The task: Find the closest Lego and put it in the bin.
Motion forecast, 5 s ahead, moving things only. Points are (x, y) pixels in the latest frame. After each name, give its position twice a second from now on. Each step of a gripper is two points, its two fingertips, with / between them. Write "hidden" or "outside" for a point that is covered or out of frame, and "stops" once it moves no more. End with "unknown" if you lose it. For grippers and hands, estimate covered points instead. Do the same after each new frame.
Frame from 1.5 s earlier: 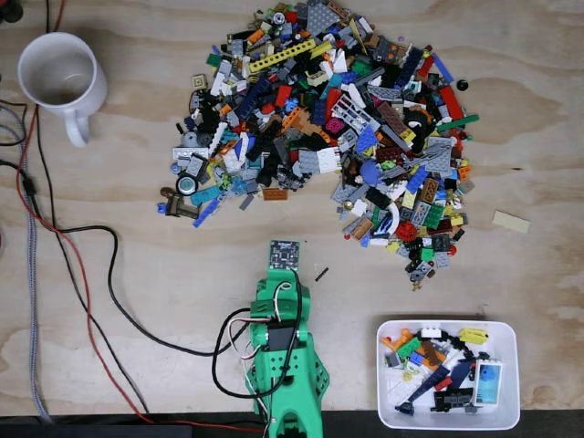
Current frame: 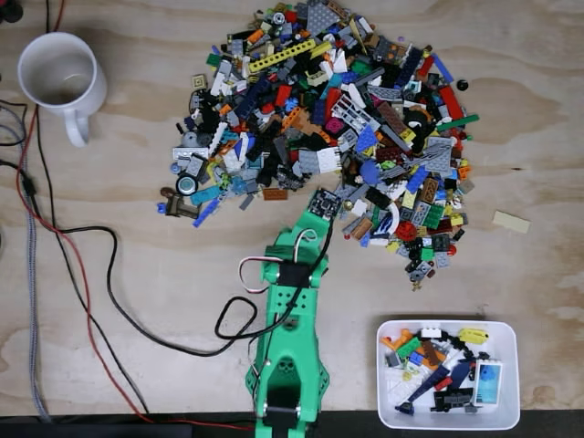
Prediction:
small translucent gray Lego piece: (341, 211) hidden hidden hidden hidden hidden hidden (312, 255) hidden hidden hidden
round gold Lego piece: (348, 205) hidden hidden hidden hidden hidden (322, 203) (317, 206) stops
gripper: (305, 248)/(302, 246) (337, 226)/(330, 220) (343, 230)/(334, 222) (343, 231)/(334, 223) (346, 229)/(343, 226) (346, 224)/(343, 222) (389, 227)/(389, 226) (441, 312)/(441, 311) (399, 271)/(389, 251) (323, 284)/(310, 272) (307, 279)/(296, 270)

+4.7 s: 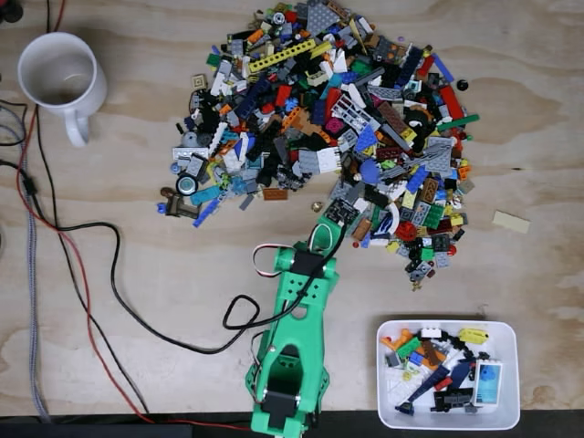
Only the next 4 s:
gripper: (310, 288)/(298, 279) (308, 276)/(298, 268) (315, 270)/(311, 266) (328, 256)/(327, 254) (441, 299)/(439, 297) (458, 378)/(457, 372) (433, 302)/(433, 301) (319, 271)/(319, 271) (299, 288)/(299, 288)

